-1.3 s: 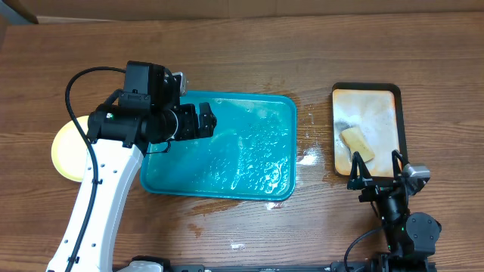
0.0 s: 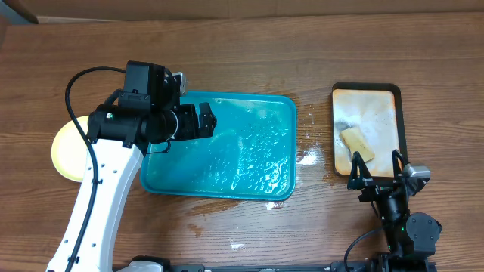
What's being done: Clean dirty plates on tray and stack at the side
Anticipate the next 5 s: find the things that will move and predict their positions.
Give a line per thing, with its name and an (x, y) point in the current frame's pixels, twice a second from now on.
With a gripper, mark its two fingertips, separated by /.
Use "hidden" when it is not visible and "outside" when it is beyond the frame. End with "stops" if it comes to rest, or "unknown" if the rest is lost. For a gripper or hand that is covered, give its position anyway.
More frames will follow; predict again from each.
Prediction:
robot's left gripper: (178, 127)/(214, 121) (153, 130)/(193, 126) (122, 57)/(170, 52) (81, 47)/(145, 47) (91, 126)/(152, 132) (122, 162)/(166, 159) (127, 169)/(167, 164) (131, 172)/(170, 167) stops

